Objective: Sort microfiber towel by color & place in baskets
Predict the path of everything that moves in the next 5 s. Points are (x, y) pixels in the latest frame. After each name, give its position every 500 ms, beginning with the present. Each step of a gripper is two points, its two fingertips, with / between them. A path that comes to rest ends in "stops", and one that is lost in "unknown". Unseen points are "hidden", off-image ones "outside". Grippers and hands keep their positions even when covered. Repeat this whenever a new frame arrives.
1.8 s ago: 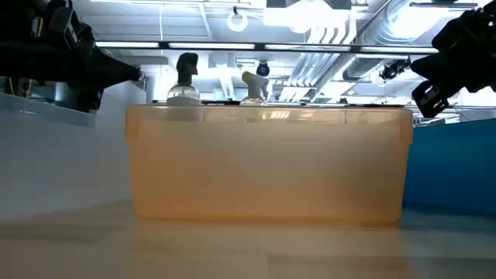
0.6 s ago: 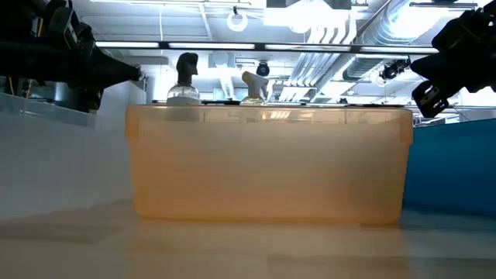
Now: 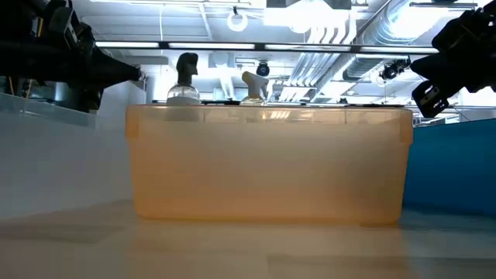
robot's right gripper: (414, 66)/(414, 66) (414, 66)/(414, 66) (414, 66)/(414, 66) (414, 66)/(414, 66) (414, 66)/(414, 66) (414, 66)/(414, 66) (414, 66)/(414, 66) (414, 66)/(414, 66) (414, 66)/(414, 66) (396, 36)/(396, 36) (383, 13)/(383, 13)

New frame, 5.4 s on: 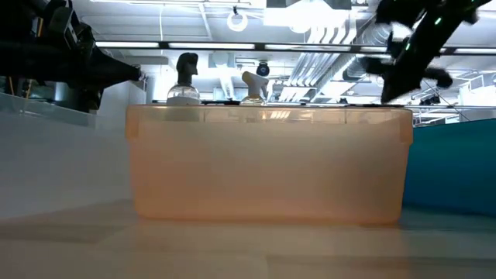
yellow towel A: hidden hidden hidden hidden (375, 34) (418, 70) (462, 106) (480, 125) (482, 134) stops
robot's right gripper: (382, 105)/(384, 105) (389, 150)/(415, 151) (399, 162)/(404, 162) (354, 61)/(354, 61) outside outside outside outside outside (344, 91)/(364, 97) (334, 66)/(349, 78)

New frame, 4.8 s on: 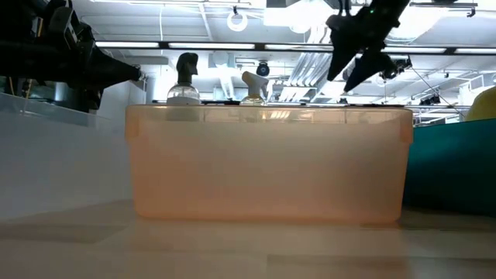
yellow towel B: hidden hidden hidden hidden hidden hidden (97, 124) (127, 77) (253, 24) (371, 9) (420, 32)
robot's left gripper: (139, 74)/(139, 74) (134, 25)/(134, 25) (147, 23)/(147, 20) (69, 110)/(80, 110) (87, 138)/(86, 143) (84, 155)/(77, 159) (78, 143)/(78, 143) (125, 17)/(125, 17) outside outside outside
robot's right gripper: (329, 81)/(344, 91) (346, 55)/(361, 68) (345, 57)/(361, 69) (344, 62)/(361, 72) (343, 65)/(359, 74) (343, 64)/(359, 74) (343, 64)/(359, 74) (327, 50)/(341, 62) (315, 5)/(322, 27) outside outside

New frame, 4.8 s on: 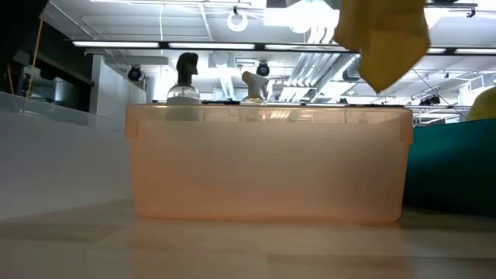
yellow towel B: (384, 31) (475, 33) (476, 105) stops
robot's left gripper: outside outside (464, 107)/(467, 106) (425, 83)/(446, 64) (225, 26)/outside outside outside outside outside outside outside
robot's right gripper: outside outside outside/(354, 3) outside outside/(362, 6) outside/(365, 14) outside/(366, 15) outside/(366, 16) outside/(366, 16) outside/(365, 15) outside

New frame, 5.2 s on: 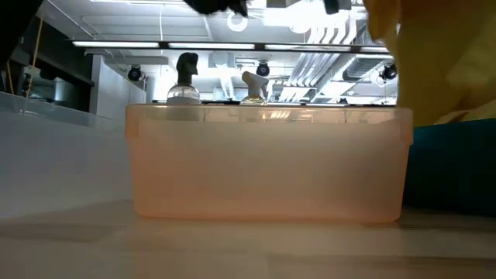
yellow towel C: (442, 50) (453, 71) (465, 88) (464, 96) stops
green towel: hidden hidden hidden hidden hidden hidden hidden (308, 88) (218, 35) (104, 31) (68, 84)
robot's left gripper: outside (452, 10)/(452, 10) (455, 71)/(470, 52) (356, 71)/(366, 50) (265, 25)/(272, 8) (207, 19)/outside outside outside outside outside outside
robot's right gripper: outside outside outside/(372, 3) outside/(377, 14) (373, 92)/(394, 100) (388, 156)/(411, 153) (384, 187)/(401, 186) (314, 80)/(315, 81) outside outside (48, 67)/(67, 89)

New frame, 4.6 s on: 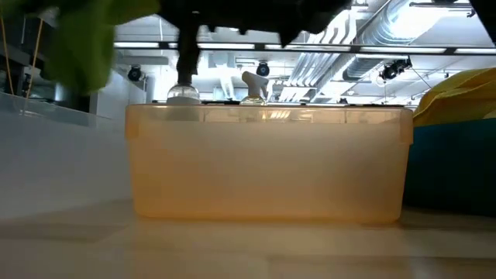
green towel: (80, 33) (66, 96) (54, 150) (54, 159) stops
red towel: hidden hidden hidden hidden hidden hidden hidden (386, 26) (229, 52) (239, 87) (249, 123)
robot's right gripper: outside (47, 63)/(76, 91) outside/(167, 42) outside outside outside outside outside outside (251, 17)/(251, 17) (243, 44)/(243, 44)

